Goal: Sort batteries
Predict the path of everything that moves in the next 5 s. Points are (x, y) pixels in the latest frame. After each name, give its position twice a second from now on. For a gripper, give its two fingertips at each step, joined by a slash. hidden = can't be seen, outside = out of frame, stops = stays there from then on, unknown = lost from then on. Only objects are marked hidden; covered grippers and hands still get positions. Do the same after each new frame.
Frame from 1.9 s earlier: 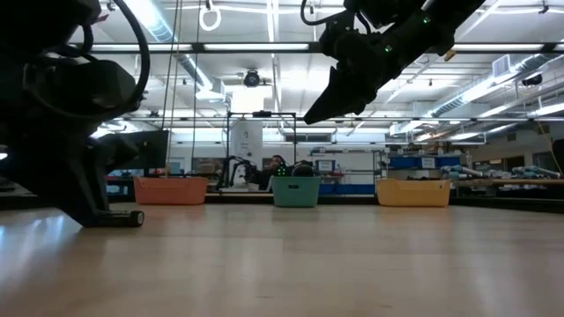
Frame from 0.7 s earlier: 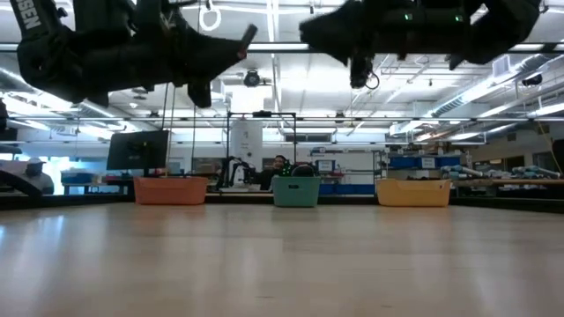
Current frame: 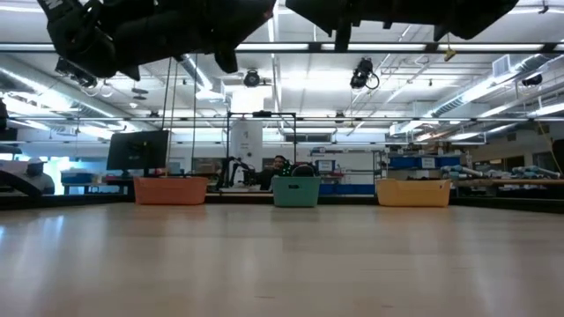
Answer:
black and red battery: (272, 2) hidden hidden (290, 1) (305, 5) (375, 102) (403, 179) hidden hidden hidden hidden
robot's left gripper: (271, 13)/(269, 8) outside (290, 5)/(289, 1) (293, 10)/(292, 4) (296, 33)/(296, 25) (296, 40)/(296, 34) (296, 53)/(296, 47) (296, 53)/(296, 47) (295, 60)/(295, 56) (288, 59)/(288, 59) (240, 53)/(240, 53)
robot's right gripper: outside/(286, 2) outside outside outside outside (367, 97)/(370, 98) (394, 177)/(398, 178) (402, 199)/(406, 199) (397, 183)/(405, 183) (359, 131)/(359, 131) (354, 102)/(354, 102)

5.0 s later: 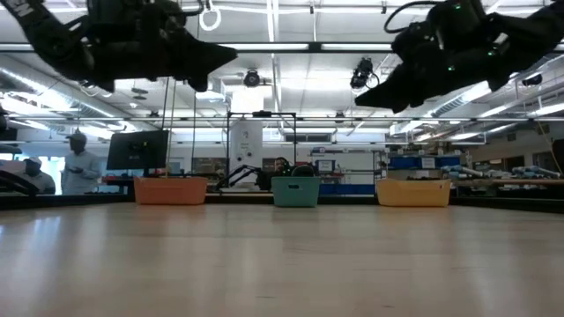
robot's left gripper: (240, 53)/(240, 53) (193, 65)/(193, 65) (178, 67)/(177, 67) (167, 74)/(167, 74) (154, 67)/(154, 67) (156, 75)/(156, 75) (157, 84)/(157, 84) (157, 101)/(157, 100) stops
robot's right gripper: (354, 102)/(354, 102) (381, 92)/(381, 92) (405, 87)/(405, 87) (440, 101)/(440, 101) (454, 84)/(454, 84) (438, 100)/(438, 100) (433, 107)/(432, 107) (429, 112)/(429, 112) (429, 121)/(428, 123) stops

